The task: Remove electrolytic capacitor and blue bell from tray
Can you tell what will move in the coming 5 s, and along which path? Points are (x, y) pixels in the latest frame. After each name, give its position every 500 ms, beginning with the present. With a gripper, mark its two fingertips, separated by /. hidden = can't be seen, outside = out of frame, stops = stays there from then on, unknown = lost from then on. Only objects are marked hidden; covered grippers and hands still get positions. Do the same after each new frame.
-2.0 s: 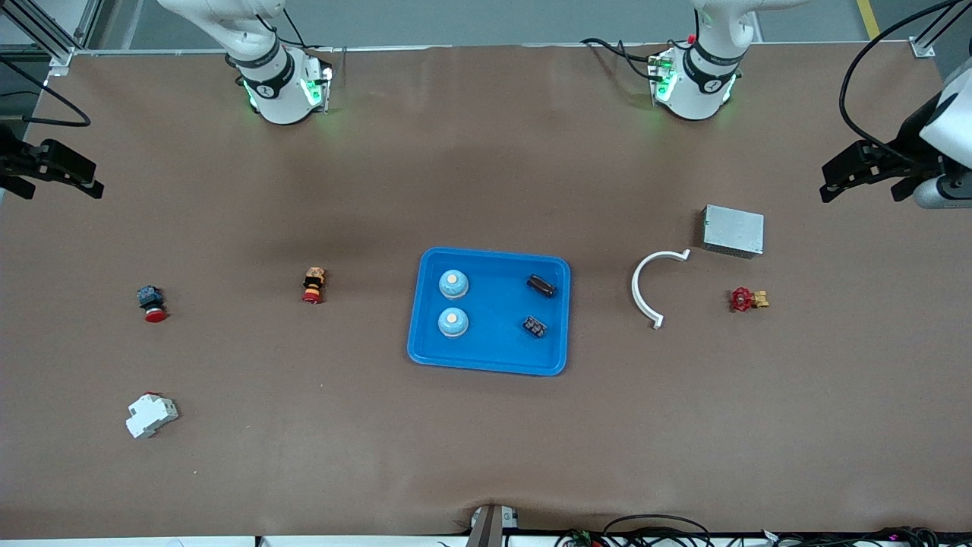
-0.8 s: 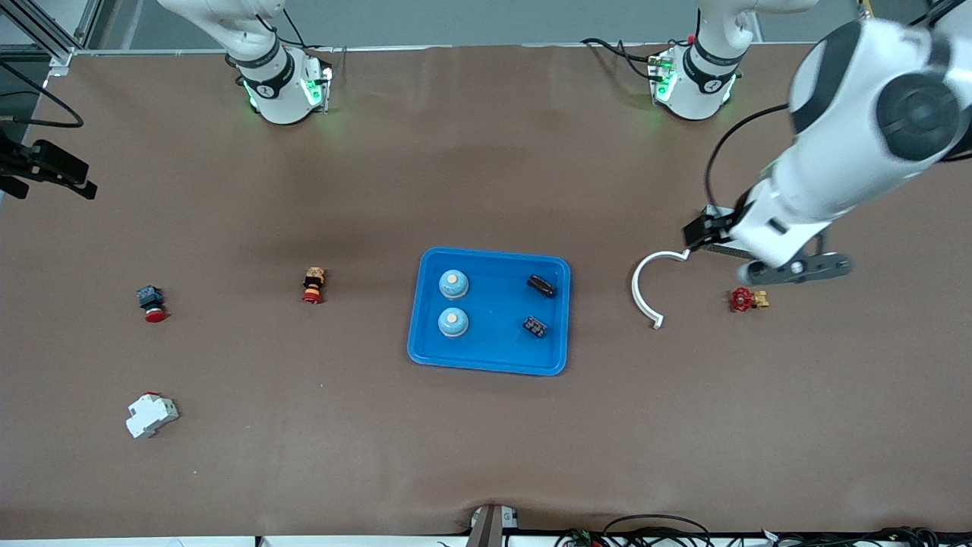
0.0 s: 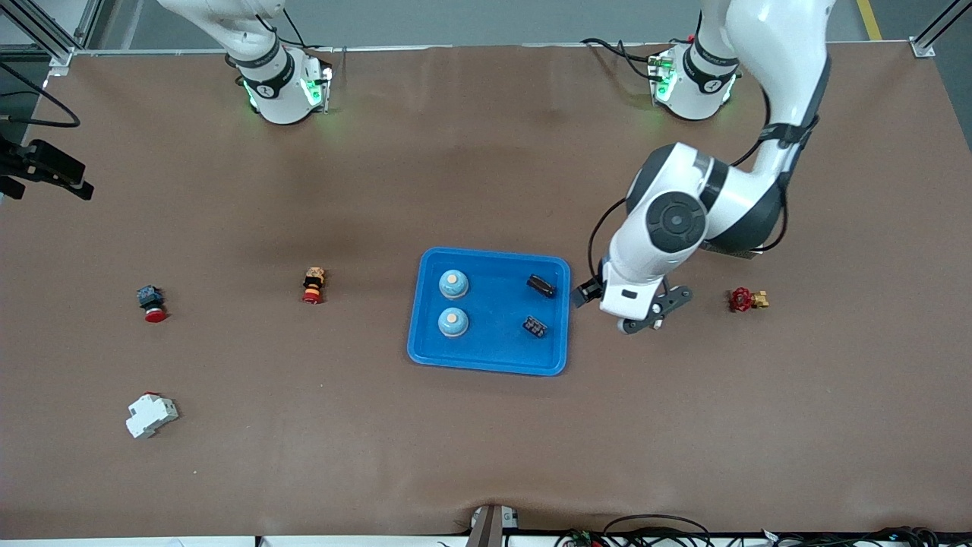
dark brown cylindrical capacitor: (542, 284) (542, 284) hidden hidden hidden hidden hidden hidden hidden hidden (683, 298)
robot's left gripper: (583, 299)/(621, 277) (548, 311)/(574, 286) (539, 301)/(558, 278) (533, 291)/(546, 276) (535, 298)/(543, 289) (612, 311)/(619, 299) (680, 304)/(686, 292) (679, 304)/(685, 293) (676, 312)/(689, 284) (675, 329)/(693, 290) (596, 347)/(611, 308)
robot's right gripper: (28, 195)/(91, 196) (33, 206)/(96, 206) (94, 246)/(151, 245) (214, 277)/(268, 273) (310, 297)/(360, 285) (358, 299)/(403, 284) (382, 311)/(425, 295) (402, 314)/(442, 298) (414, 320)/(453, 304) (427, 329)/(465, 313) (432, 331)/(469, 315)

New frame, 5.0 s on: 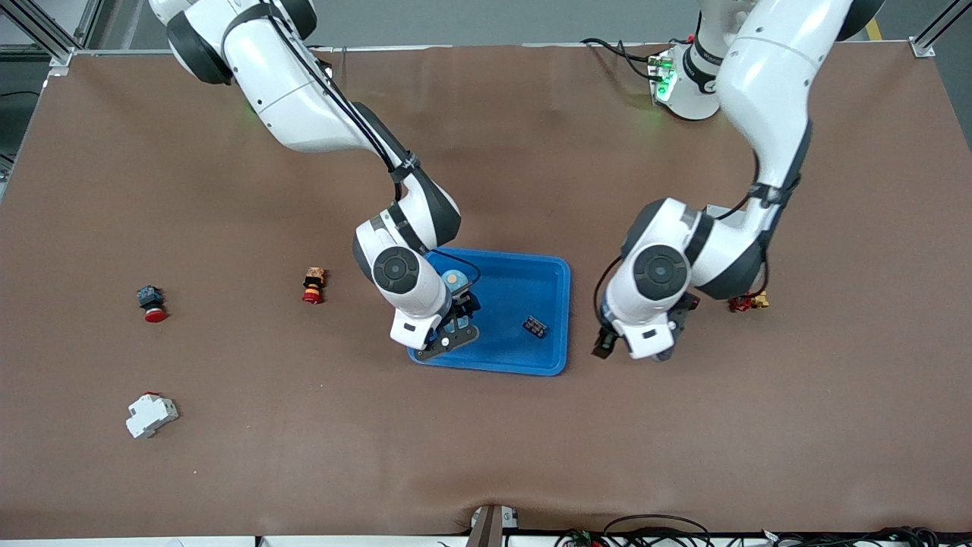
small black capacitor: (535, 327) (535, 327) (535, 327) hidden hidden hidden hidden hidden hidden hidden (806, 310)
robot's left gripper: (600, 346)/(616, 306) (544, 353)/(558, 328) (528, 341)/(542, 321) (532, 337)/(540, 325) (552, 344)/(559, 332) (630, 337)/(641, 325) (725, 320)/(739, 311) (797, 302)/(813, 297) (812, 304)/(827, 302) (797, 313)/(812, 312) (803, 318)/(843, 314)
robot's right gripper: (432, 331)/(469, 315) (432, 330)/(468, 314) (441, 327)/(465, 316) (441, 327)/(465, 316) (436, 320)/(461, 309) (400, 317)/(427, 301) (311, 309)/(336, 287) (239, 305)/(262, 282) (213, 309)/(234, 287) (221, 310)/(240, 289) (226, 313)/(244, 292)

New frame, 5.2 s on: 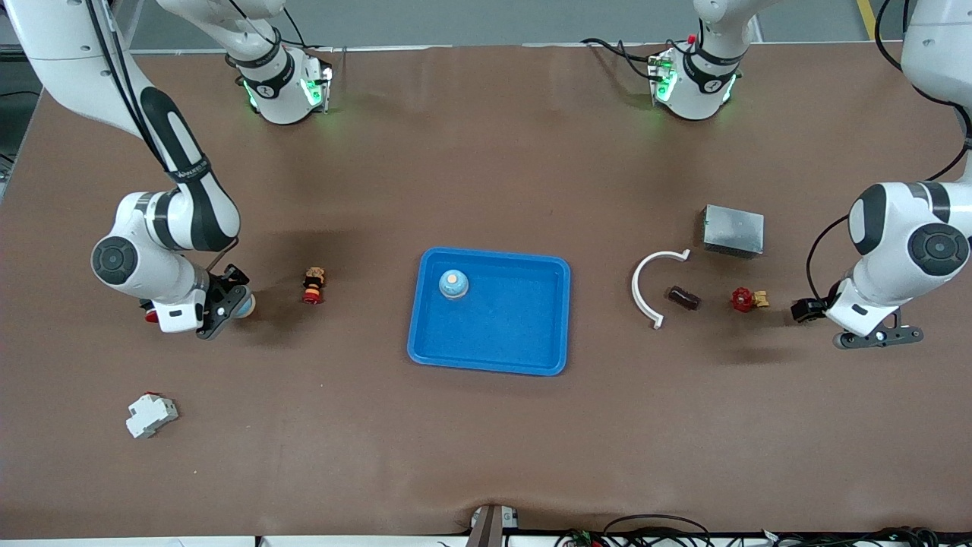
robot's left gripper: (803, 319)/(849, 314) (794, 327)/(844, 319) (789, 315)/(844, 306) (798, 297)/(858, 288) (814, 293)/(877, 282) (850, 247)/(914, 239) (864, 185)/(933, 180) (860, 177)/(929, 172) (842, 183)/(909, 180) (838, 190)/(905, 187) (841, 191)/(908, 188)
robot's right gripper: (227, 314)/(245, 293) (229, 315)/(247, 294) (221, 320)/(248, 289) (249, 293)/(285, 271) (321, 265)/(365, 260) (382, 262)/(426, 267) (407, 285)/(448, 291) (424, 283)/(464, 287) (425, 288)/(465, 291) (425, 290)/(464, 293) (432, 288)/(471, 290)

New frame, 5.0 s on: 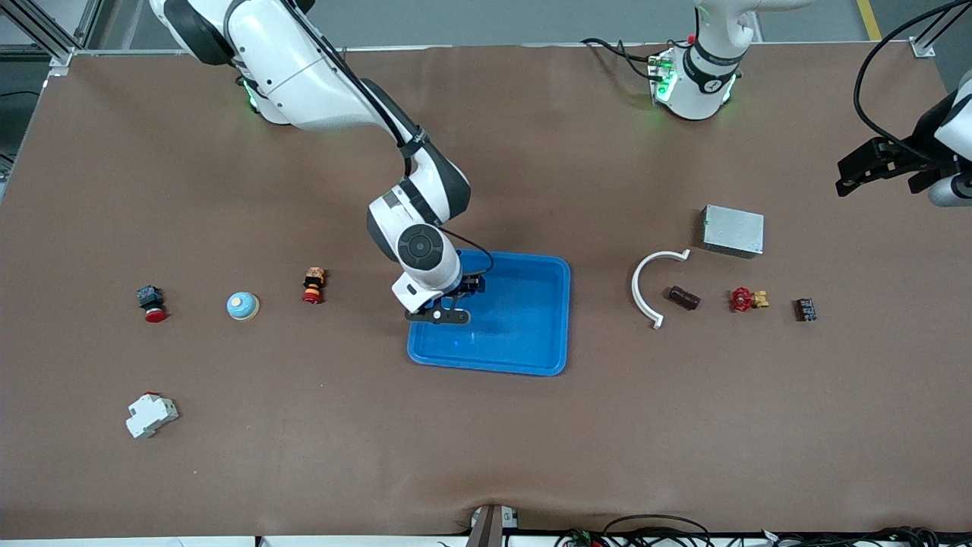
blue bell: hidden hidden hidden hidden hidden hidden (323, 315) hidden hidden hidden (352, 308)
robot's left gripper: (841, 191)/(908, 188) (859, 191)/(926, 186) (863, 191)/(930, 186) stops
robot's right gripper: (433, 288)/(471, 290) (437, 289)/(467, 291) (440, 290)/(464, 291) (437, 291)/(462, 291) (386, 295)/(413, 286) (327, 316)/(350, 298) (322, 326)/(342, 308) (332, 323)/(352, 305) (340, 321)/(359, 303) stops

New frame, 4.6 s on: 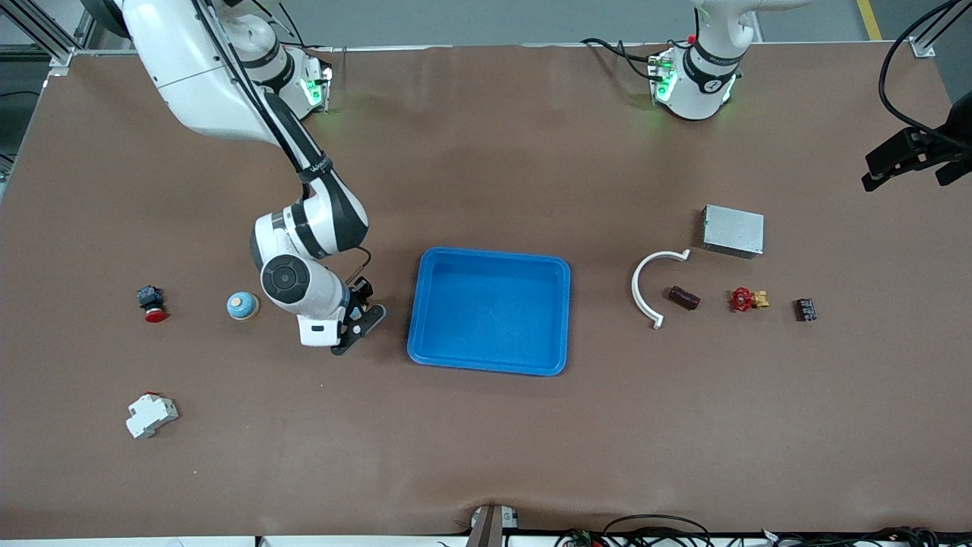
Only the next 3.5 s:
robot's left gripper: (868, 186)/(936, 180) (867, 186)/(935, 180) (867, 186)/(935, 180) (863, 186)/(931, 181) (843, 186)/(911, 183) stops
robot's right gripper: (344, 321)/(363, 303) (347, 321)/(366, 303) (339, 324)/(369, 297) (343, 284)/(382, 265) (313, 229)/(360, 214) (265, 187)/(317, 174) (193, 185)/(248, 176) (104, 197)/(159, 194)

